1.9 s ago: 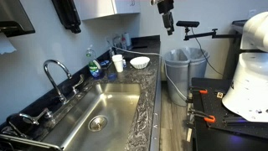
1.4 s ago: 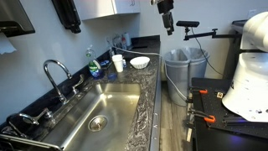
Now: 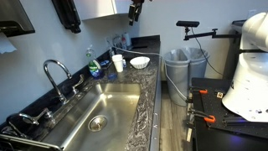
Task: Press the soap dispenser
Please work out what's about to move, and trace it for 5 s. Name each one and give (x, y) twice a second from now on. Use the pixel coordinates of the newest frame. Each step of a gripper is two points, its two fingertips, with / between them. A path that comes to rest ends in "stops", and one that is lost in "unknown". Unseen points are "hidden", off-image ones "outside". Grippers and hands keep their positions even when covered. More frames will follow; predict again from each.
gripper: (136, 21)/(131, 25) (135, 21)/(131, 25) (126, 22)/(119, 25) (115, 22)/(108, 24) (109, 21)/(101, 22) (103, 20)/(96, 21) (101, 19)/(96, 20) (94, 23)/(93, 23) (88, 25)/(88, 25) (85, 27)/(85, 27) (82, 27)/(82, 27)

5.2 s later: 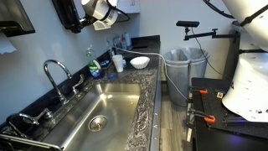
gripper: (81, 27)/(81, 27) (80, 29)/(80, 29) (80, 29)/(79, 29) (79, 29)/(79, 29) (81, 26)/(81, 26) (86, 24)/(86, 24) (94, 25)/(94, 25) (99, 23)/(99, 23) (99, 22)/(99, 22) (98, 28)/(98, 28) (110, 38)/(110, 38)

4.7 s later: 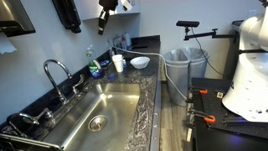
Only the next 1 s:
gripper: (100, 34)/(100, 34) (120, 38)/(120, 38) (131, 40)/(131, 40)

